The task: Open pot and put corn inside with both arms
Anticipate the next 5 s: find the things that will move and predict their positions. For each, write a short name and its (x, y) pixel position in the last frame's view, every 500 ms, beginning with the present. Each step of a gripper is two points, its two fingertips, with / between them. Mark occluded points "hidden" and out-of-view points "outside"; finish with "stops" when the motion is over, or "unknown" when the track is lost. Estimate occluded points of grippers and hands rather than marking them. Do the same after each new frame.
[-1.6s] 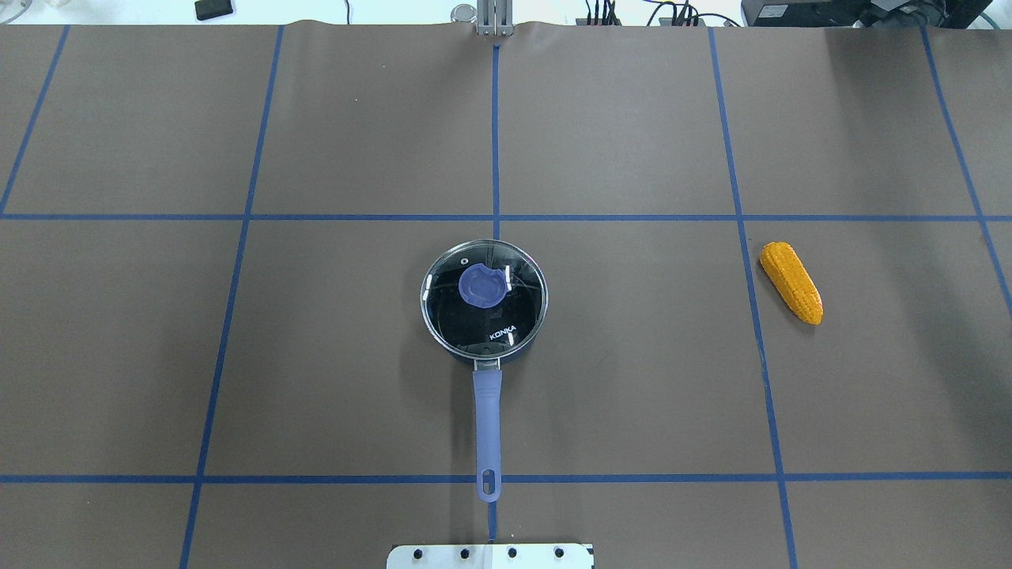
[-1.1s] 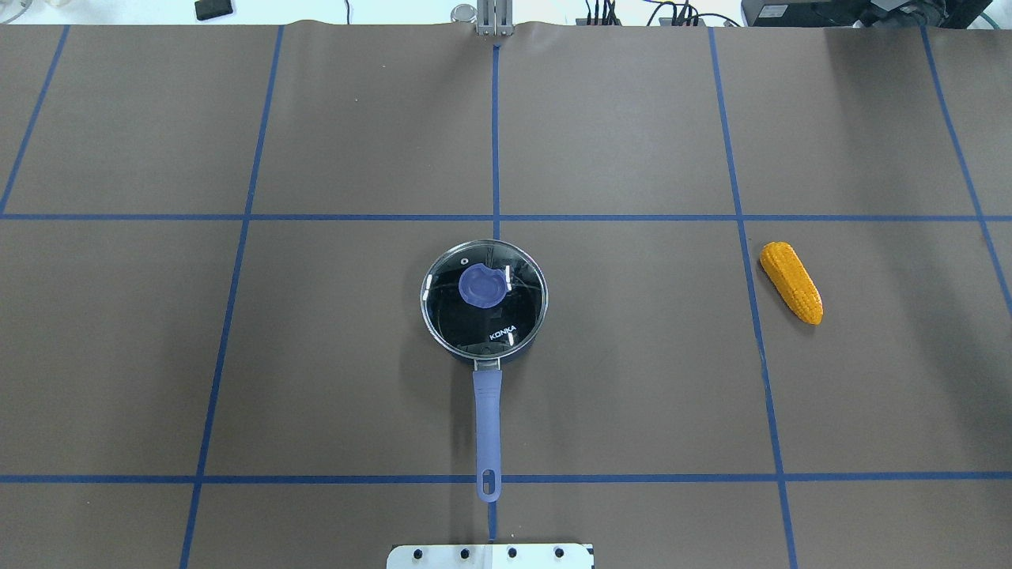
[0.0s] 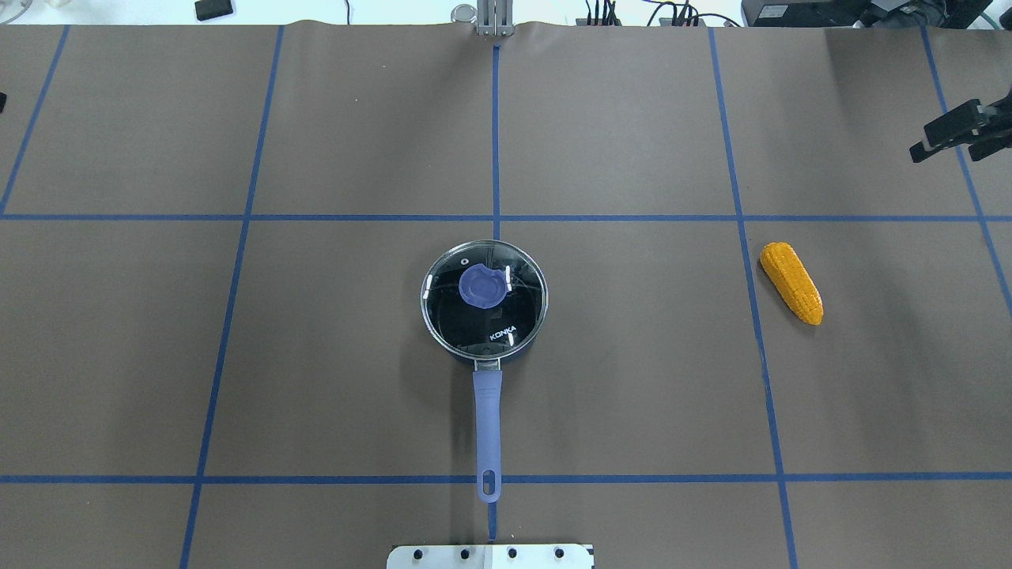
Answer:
yellow corn cob: (791, 283) (791, 283) (791, 283) (791, 283) (791, 283) (789, 284) (788, 285) (786, 286) (792, 274) (805, 254) (808, 250)
robot's left gripper: outside (93, 123)/(153, 122) (209, 156)/(274, 153) (315, 190)/(388, 187) (390, 205)/(463, 201) (427, 207)/(499, 203) (439, 221)/(507, 219) (444, 230)/(512, 229) (449, 243)/(515, 244) (450, 258)/(515, 259) (451, 274)/(512, 277)
robot's right gripper: (917, 156)/(971, 155) (838, 181)/(892, 176) (799, 214)/(851, 204) (778, 240)/(828, 226) (768, 256)/(817, 239) (762, 271)/(808, 255) (764, 284)/(802, 270) (769, 286)/(795, 276) (774, 273)/(796, 266) (789, 252)/(811, 246) (792, 249)/(814, 243)

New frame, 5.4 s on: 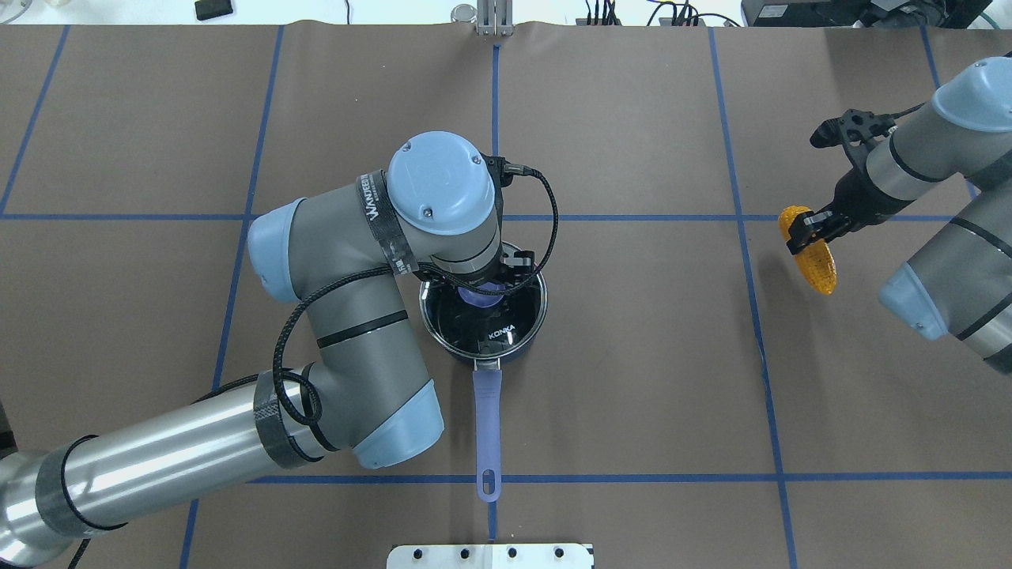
glass lid with blue knob: (484, 299) (482, 299) (440, 279) (354, 257) (254, 241) (163, 234) (92, 252) (67, 274) stops
yellow corn cob: (808, 250) (808, 250) (791, 226) (765, 203) (728, 190) (658, 202) (573, 228) (537, 245) (522, 262) (510, 281) (498, 299)
robot's left gripper: (455, 281)/(509, 284) (460, 282)/(506, 285) (446, 262)/(494, 269) (327, 231)/(373, 246) (210, 214)/(250, 233) (116, 208)/(148, 229) (69, 230)/(98, 250) (41, 255)/(70, 275) (43, 257)/(72, 276) stops
robot's right gripper: (792, 249)/(814, 243) (792, 249)/(814, 243) (776, 224)/(800, 219) (746, 198)/(772, 194) (696, 181)/(723, 179) (620, 193)/(649, 192) (553, 213)/(583, 215) (522, 225)/(552, 226) (505, 248)/(534, 250) (490, 292)/(519, 292) (478, 303)/(510, 302)

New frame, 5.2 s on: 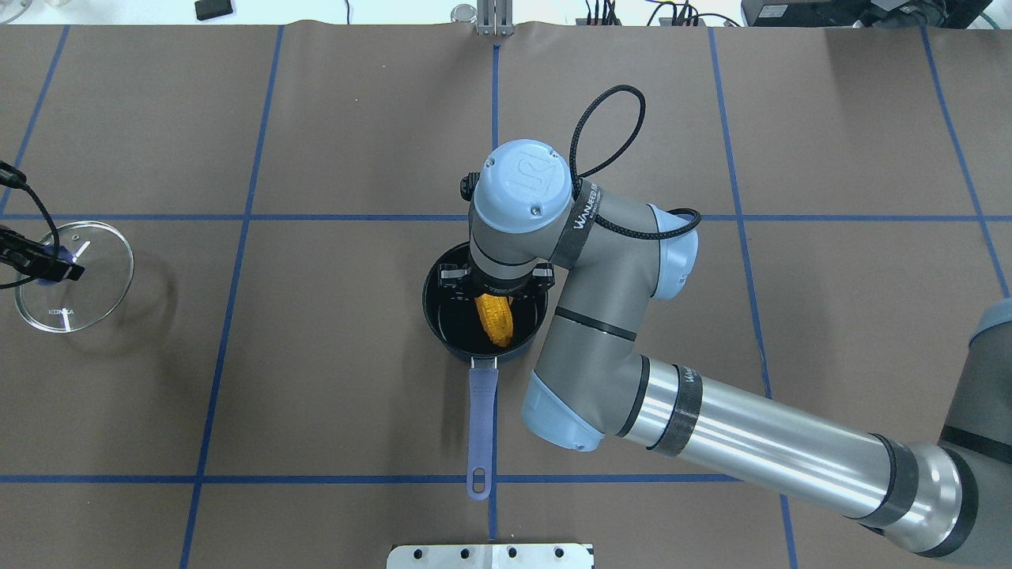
glass lid with blue knob: (73, 277) (84, 281) (95, 286) (103, 289) stops
robot's left gripper: (49, 255)/(79, 274) (55, 257)/(86, 276) (79, 267)/(108, 285) (82, 268)/(111, 286) (84, 265)/(115, 284) (83, 256)/(122, 281) (66, 224)/(107, 245) outside/(15, 188) outside outside outside
robot's right gripper: (465, 292)/(513, 292) (462, 244)/(526, 247) (475, 210)/(540, 216) (478, 191)/(545, 199) (481, 180)/(548, 190) (517, 152)/(584, 164) (701, 113)/(763, 116) (863, 114)/(921, 111) (947, 128)/(1005, 125) (960, 127)/outside (960, 119)/outside

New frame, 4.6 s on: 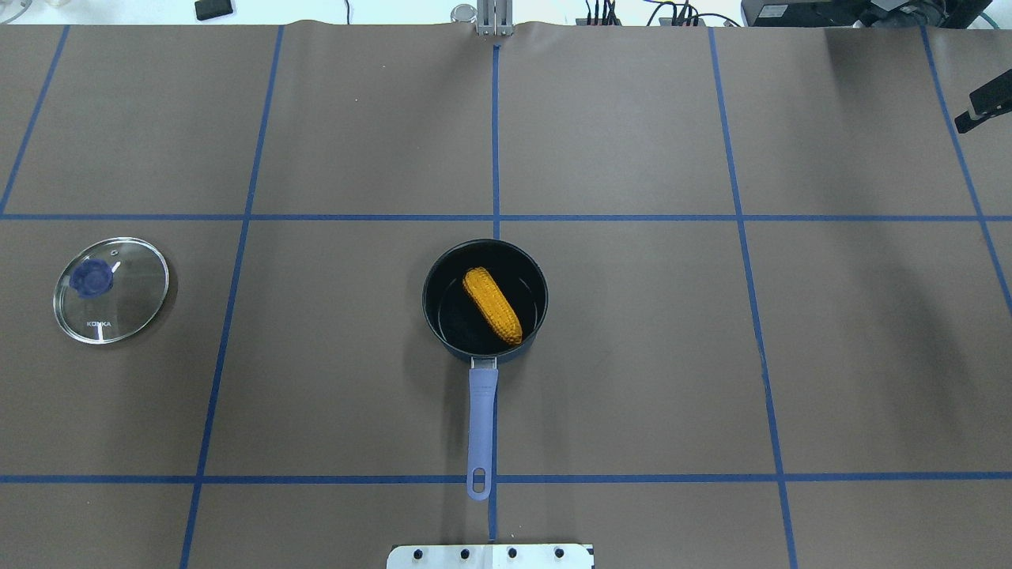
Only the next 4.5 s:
robot's right gripper: (960, 127)/outside (960, 118)/outside (960, 119)/outside (979, 144)/outside (987, 157)/outside (986, 157)/outside (985, 157)/outside (984, 162)/outside (984, 171)/outside (982, 172)/outside

